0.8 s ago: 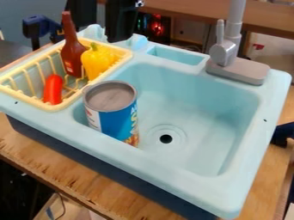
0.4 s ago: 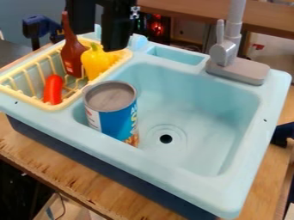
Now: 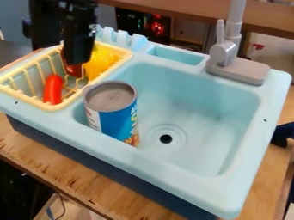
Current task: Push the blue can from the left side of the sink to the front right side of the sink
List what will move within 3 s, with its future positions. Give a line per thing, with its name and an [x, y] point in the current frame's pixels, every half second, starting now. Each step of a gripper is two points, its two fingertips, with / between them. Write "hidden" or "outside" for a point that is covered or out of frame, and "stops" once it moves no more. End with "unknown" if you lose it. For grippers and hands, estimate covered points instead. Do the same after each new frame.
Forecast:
blue soup can: [112, 117] [112, 117] [112, 117] [112, 117] [115, 117] [150, 128] [190, 141]
black robot gripper: [48, 46]/[76, 62] [45, 52]/[72, 69] [43, 59]/[68, 75] [49, 65]/[73, 81] [62, 72]/[84, 89] [102, 85]/[123, 101] [142, 99]/[164, 116]

